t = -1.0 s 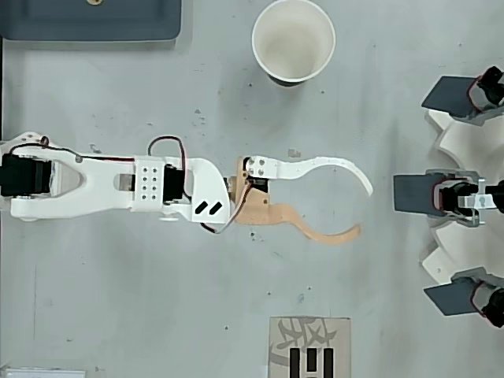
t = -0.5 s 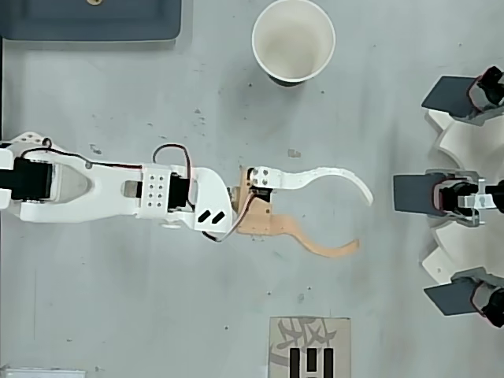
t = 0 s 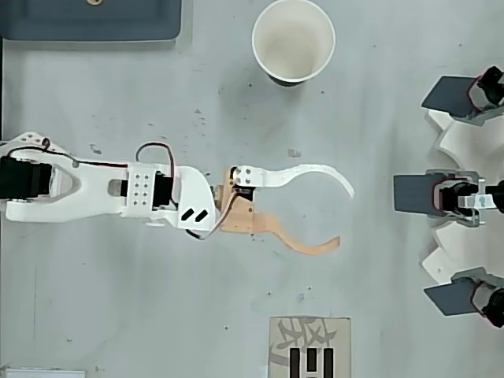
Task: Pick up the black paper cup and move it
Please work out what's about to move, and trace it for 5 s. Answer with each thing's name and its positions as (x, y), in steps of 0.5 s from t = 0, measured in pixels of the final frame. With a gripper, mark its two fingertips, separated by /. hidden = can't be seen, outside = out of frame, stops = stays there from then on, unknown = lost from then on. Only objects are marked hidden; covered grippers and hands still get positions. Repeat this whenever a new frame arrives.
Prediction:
gripper: (321, 211)/(322, 200) (296, 208)/(297, 189) (267, 206)/(269, 177) (238, 202)/(241, 156) (232, 170)/(229, 110) (231, 139)/(218, 76) (259, 113)/(241, 51) (282, 94)/(262, 34) (293, 79)/(270, 19) (298, 67)/(276, 13) (301, 66)/(286, 29)

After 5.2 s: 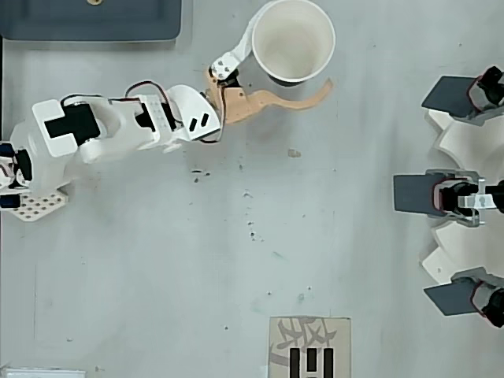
black paper cup with white interior: (293, 43) (295, 61) (292, 66) (272, 76) (256, 89) (243, 109) (235, 129) (236, 156) (248, 179) (276, 187) (296, 196)
gripper: (304, 65)/(291, 34) (303, 65)/(297, 50) (297, 67)/(294, 58) (278, 78)/(274, 68) (262, 91)/(258, 82) (248, 114)/(245, 105) (243, 129)/(241, 120) (242, 160)/(241, 151) (253, 182)/(253, 173) (282, 191)/(282, 182) (301, 199)/(301, 190)

